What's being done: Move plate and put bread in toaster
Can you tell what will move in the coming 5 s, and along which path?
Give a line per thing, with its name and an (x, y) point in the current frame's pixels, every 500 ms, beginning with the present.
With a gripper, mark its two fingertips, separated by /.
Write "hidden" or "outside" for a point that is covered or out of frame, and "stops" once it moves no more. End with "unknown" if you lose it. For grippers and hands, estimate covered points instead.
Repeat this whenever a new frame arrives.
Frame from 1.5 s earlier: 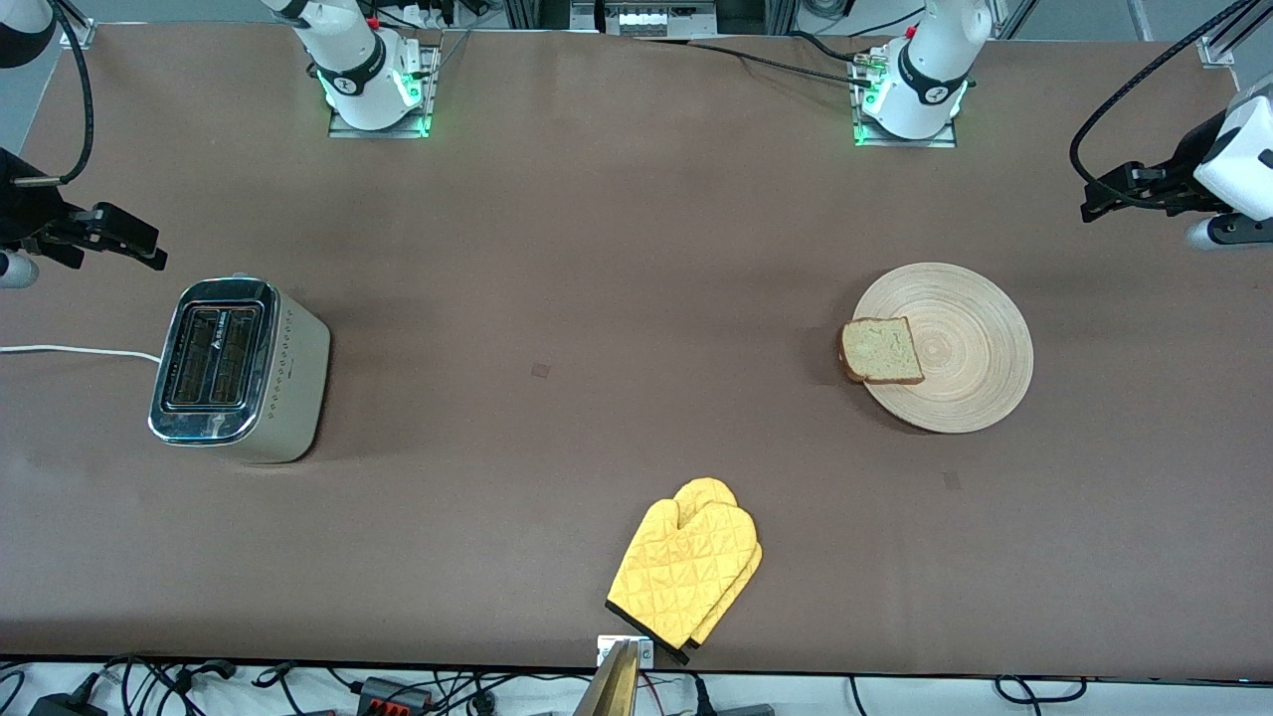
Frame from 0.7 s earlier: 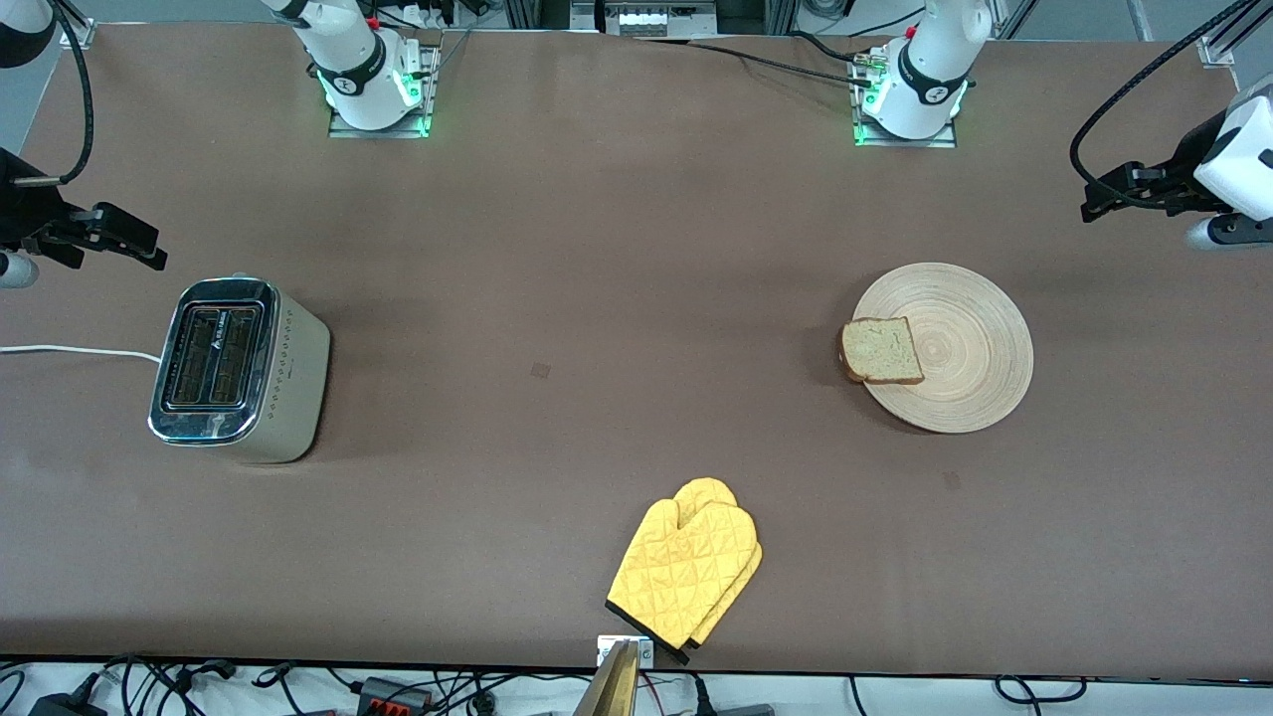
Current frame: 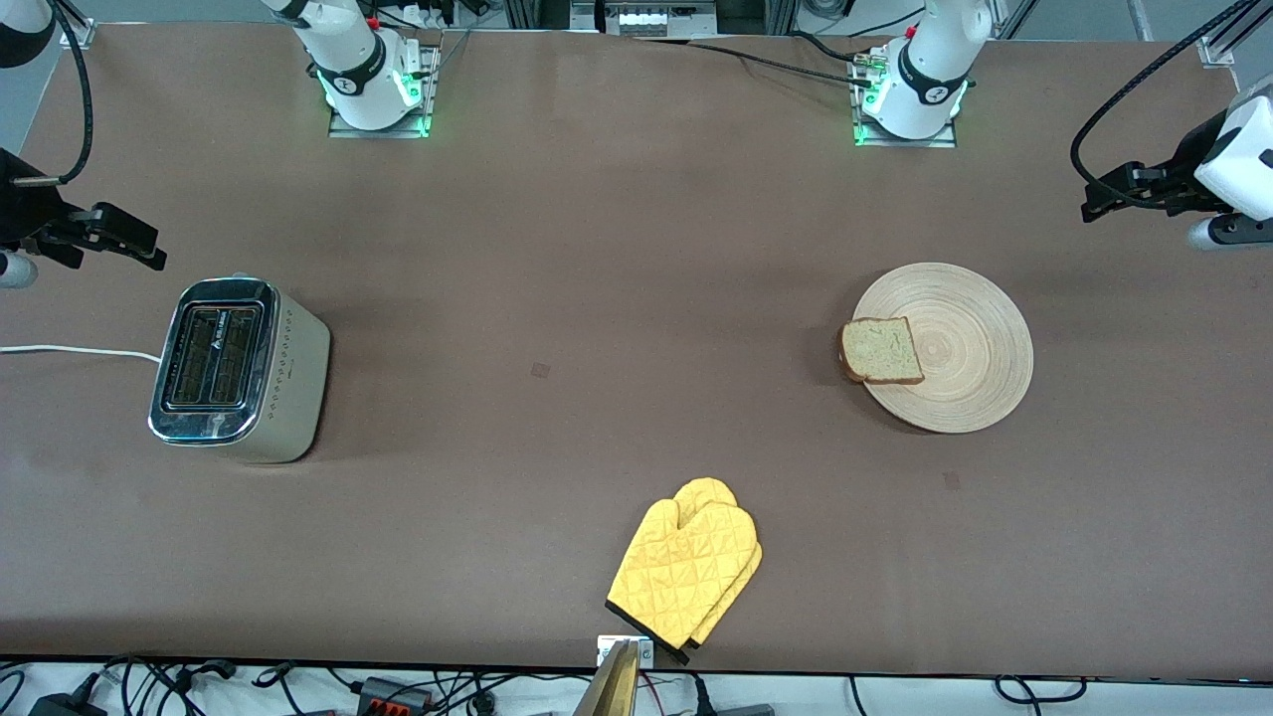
robot's left gripper: (1087, 214)/(1164, 210) (1087, 214)/(1164, 210) (1087, 214)/(1164, 210) (1088, 231)/(1156, 225) (1091, 325)/(1132, 323) (1072, 342)/(1106, 344) (1068, 333)/(1101, 337) (1024, 330)/(1050, 332) (1003, 323)/(1023, 323) (993, 325)/(1004, 325) (992, 321)/(996, 322)

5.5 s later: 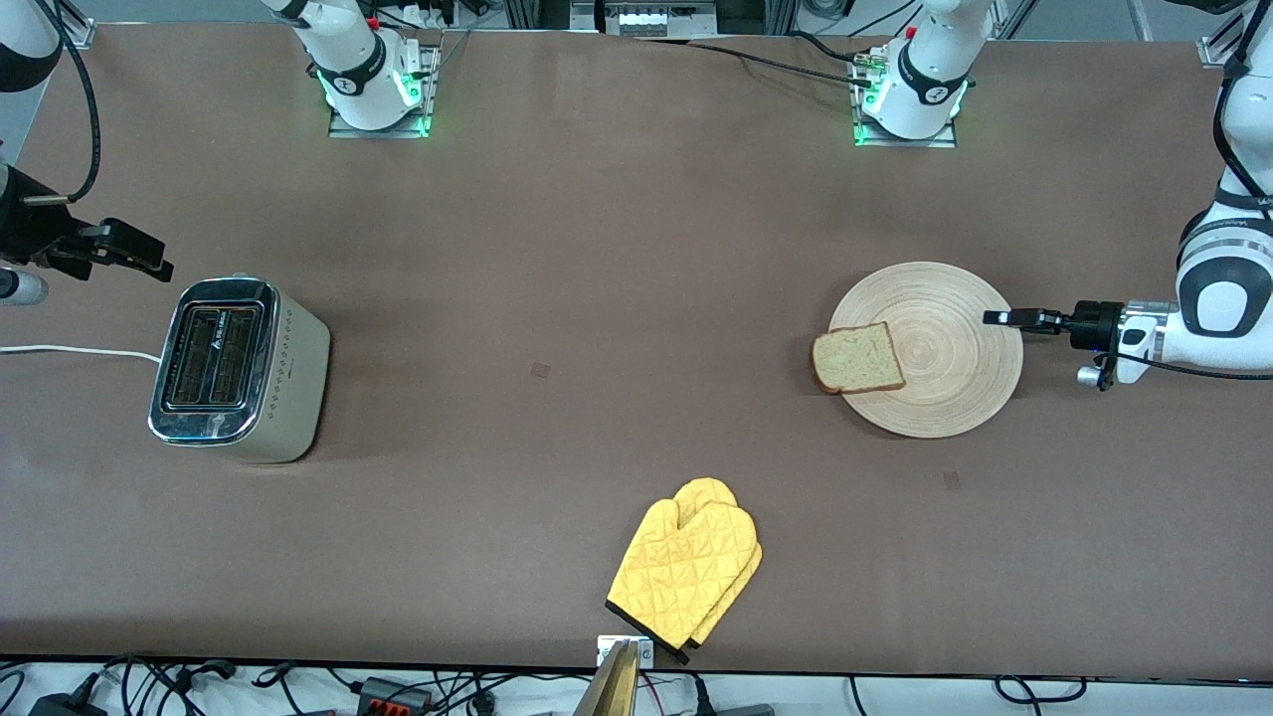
round wooden plate: (925, 348) (867, 351) (765, 330) (666, 311) (625, 331) (599, 343) stops
slice of bread: (857, 358) (797, 356) (695, 327) (596, 302) (555, 327) (532, 343) stops
robot's left gripper: (983, 318)/(984, 318) (935, 324)/(936, 325) (832, 316)/(832, 318) (734, 299)/(736, 302) (683, 309)/(685, 311) (659, 322)/(661, 324) (651, 320)/(653, 321) (655, 323)/(661, 327) (708, 328)/(714, 333) (847, 319)/(856, 324) (971, 294)/(998, 305)
robot's right gripper: (91, 273)/(166, 275) (85, 278)/(161, 280) (92, 281)/(167, 279) (95, 280)/(170, 278) (99, 281)/(175, 278) (100, 282)/(176, 279) (109, 284)/(184, 280) (214, 320)/(282, 309) (360, 360)/(416, 345) (427, 363)/(476, 352) (460, 357)/(505, 348)

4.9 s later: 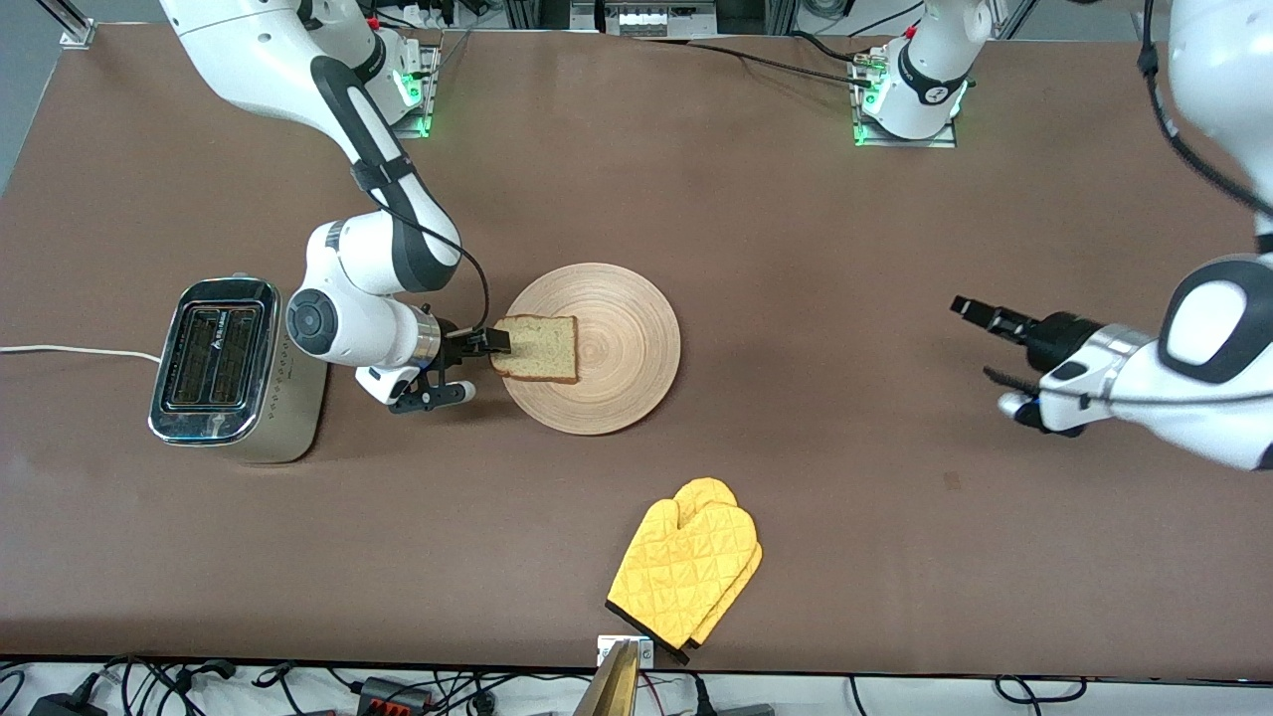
slice of bread: (535, 348) (535, 348) (537, 348) (538, 345) (535, 347) (528, 353) (521, 358) (459, 361) (352, 359) (222, 342) (190, 331)
robot's left gripper: (954, 301)/(977, 310) (1053, 244)/(1098, 258) (996, 200)/(1066, 221) (1002, 194)/(1074, 210) (1065, 231)/(1140, 236) (1057, 236)/(1134, 236) (1066, 241)/(1143, 238) (1083, 235)/(1160, 230) (1072, 234)/(1148, 229) (1062, 236)/(1138, 233) (1054, 248)/(1132, 247)
robot's right gripper: (458, 358)/(504, 348) (474, 353)/(509, 345) (496, 348)/(504, 347) (500, 346)/(506, 344) (498, 343)/(503, 342) (489, 346)/(494, 345) (481, 357)/(485, 357) (468, 356)/(473, 355) (312, 353)/(319, 352) (156, 323)/(165, 323) (157, 315)/(166, 316)

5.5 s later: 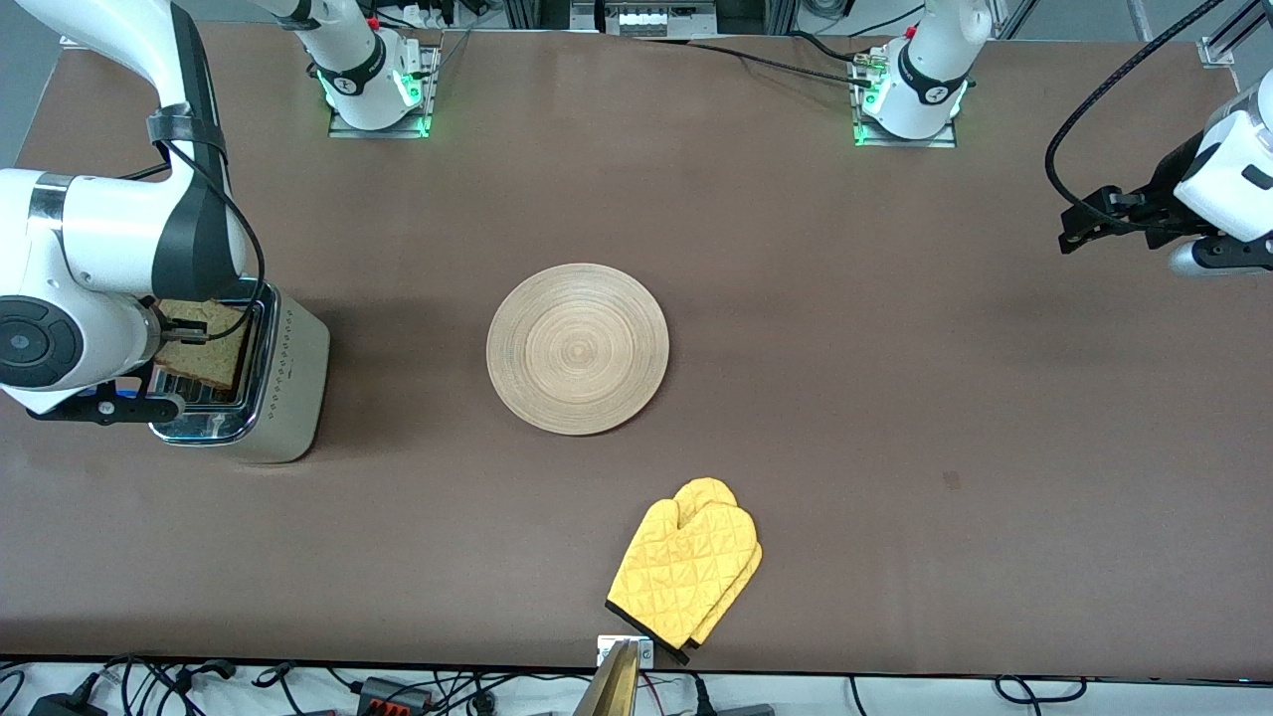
robot's right gripper: (155, 324)/(164, 325) (159, 328)/(175, 329) (139, 329)/(214, 338) (120, 337)/(202, 350) (125, 336)/(202, 347) (103, 343)/(181, 355) (45, 324)/(122, 332) (75, 290)/(151, 297) (84, 277)/(161, 283) stops

